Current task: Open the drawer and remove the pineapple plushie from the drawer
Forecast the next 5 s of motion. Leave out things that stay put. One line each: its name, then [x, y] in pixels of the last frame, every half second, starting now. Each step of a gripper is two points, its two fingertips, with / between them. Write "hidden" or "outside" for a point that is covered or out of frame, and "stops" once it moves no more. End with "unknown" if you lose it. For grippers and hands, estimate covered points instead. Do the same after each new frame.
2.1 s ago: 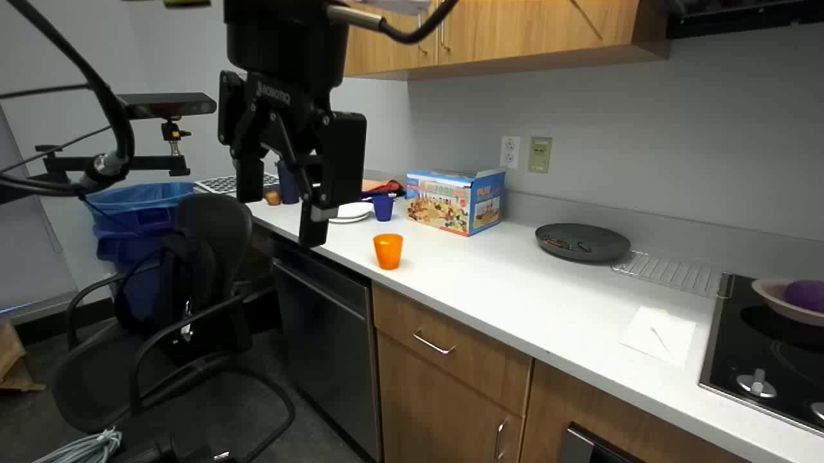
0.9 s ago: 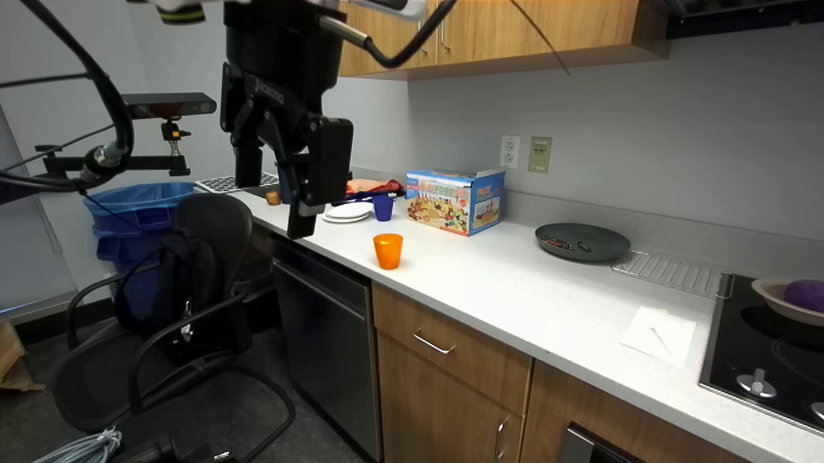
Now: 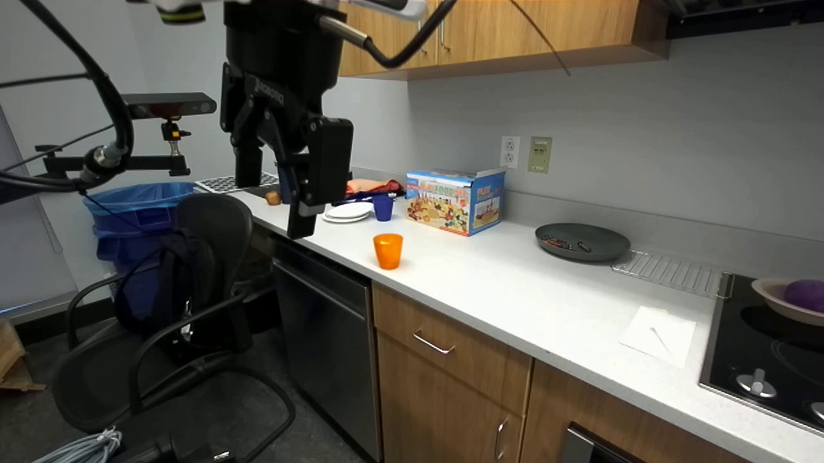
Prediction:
gripper: [298, 236]/[251, 190] [299, 254]/[252, 215] [342, 292]/[299, 265] [357, 303]/[323, 284] [357, 305]/[324, 286] [368, 309]/[336, 289] [407, 319]/[377, 295] [414, 324]/[389, 296] [415, 324]/[389, 296] [418, 331]/[393, 302] [423, 362]/[403, 328]

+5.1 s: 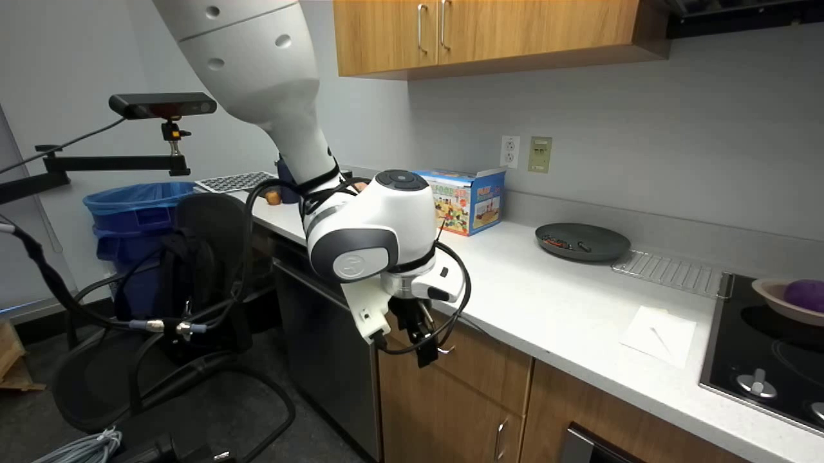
wooden drawer: [449, 346] [449, 346] [449, 346] [449, 346] [449, 346] [448, 349] [444, 356] [434, 362] [423, 368] [415, 373] [415, 373]
gripper: [423, 364]/[404, 330] [435, 370]/[420, 335] [452, 374]/[439, 338] [456, 385]/[444, 348] [457, 386]/[444, 349] [453, 392]/[443, 354] [436, 405]/[428, 364] [403, 430]/[401, 385] [374, 453]/[378, 400] [358, 408]/[360, 364] [334, 378]/[329, 342]

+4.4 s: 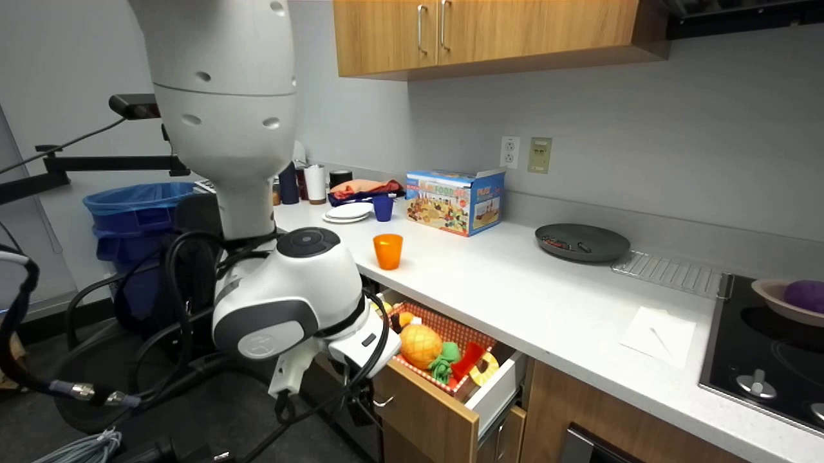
wooden drawer: [415, 373] [415, 373] [415, 373] [415, 373] [415, 373] [410, 375] [402, 379] [394, 382] stops
pineapple plushie: [425, 350] [425, 350] [425, 350] [425, 350] [425, 350] [416, 357] [401, 370] [386, 383] [380, 387] stops
gripper: [371, 418]/[372, 372] [334, 383]/[331, 346] [361, 297]/[344, 276] [420, 295]/[395, 275] [431, 350]/[405, 323] [428, 375]/[401, 346] [419, 392]/[395, 360] [375, 416]/[360, 378] [363, 406]/[349, 370] [381, 385]/[362, 355] [400, 391]/[379, 360]

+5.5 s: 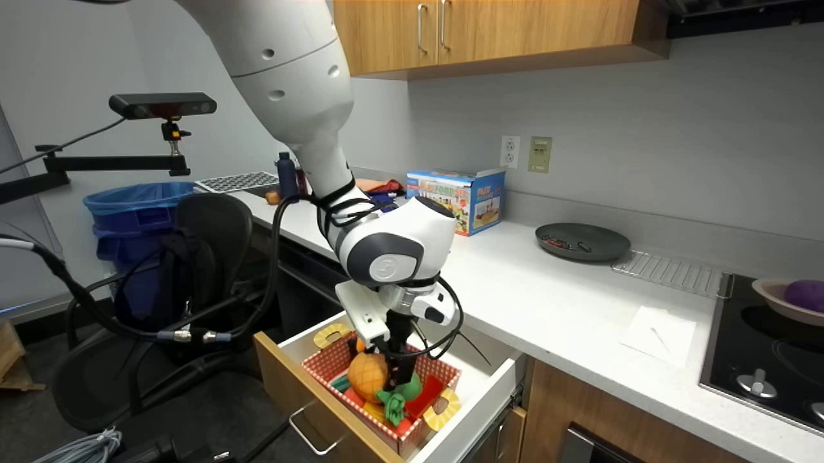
pineapple plushie: [375, 383] [373, 382] [371, 366] [388, 330] [419, 283] [453, 262] [485, 270] [485, 271] [477, 271] stops
gripper: [388, 389]/[370, 355] [385, 386]/[375, 364] [383, 373]/[379, 366] [374, 323]/[370, 320] [415, 266]/[411, 264] [466, 255]/[461, 253] [491, 268]/[486, 265] [490, 267]/[474, 257] [479, 254]/[453, 239] [459, 251]/[433, 237] [431, 270]/[407, 254]

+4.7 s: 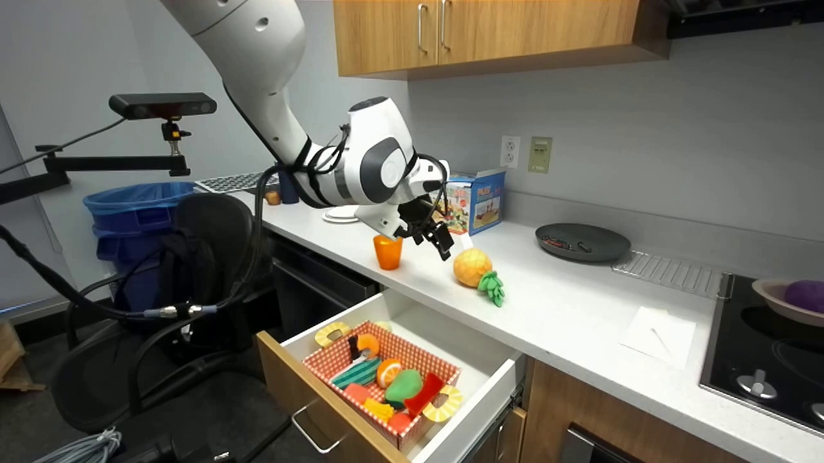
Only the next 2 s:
gripper: [447, 257]/[422, 243] [417, 283]/[394, 265] [390, 296]/[368, 276] [350, 294]/[330, 274] [353, 297]/[332, 276]

